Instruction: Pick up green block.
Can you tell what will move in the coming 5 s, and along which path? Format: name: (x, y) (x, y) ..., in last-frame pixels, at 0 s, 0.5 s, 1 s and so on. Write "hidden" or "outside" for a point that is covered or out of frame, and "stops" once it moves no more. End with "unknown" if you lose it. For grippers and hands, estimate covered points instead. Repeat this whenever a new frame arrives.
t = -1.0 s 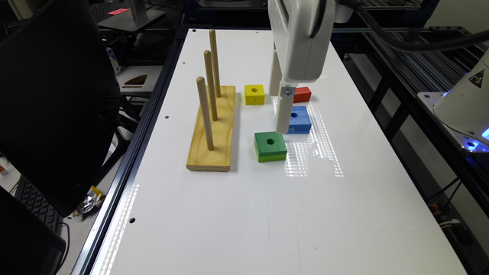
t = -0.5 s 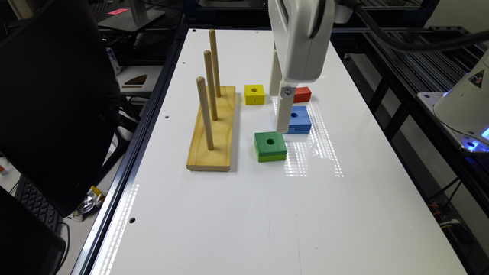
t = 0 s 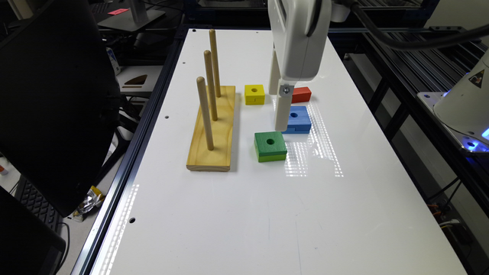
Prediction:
gripper: (310, 75) (308, 74) (307, 74) (303, 68) (299, 64) (296, 65) (287, 69) (286, 72) (285, 78) stops

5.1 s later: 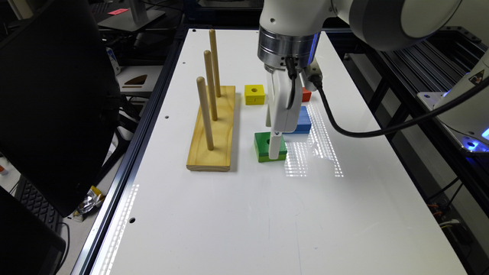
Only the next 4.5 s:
green block: (270, 147) (270, 147) (270, 147) (270, 147) (270, 147) (270, 147) (270, 142) (271, 128) (275, 114) (279, 103)
gripper: (284, 82) (283, 82) (284, 84) (284, 85) (284, 90) (284, 90) (284, 90) (288, 86) (291, 81) (294, 77)

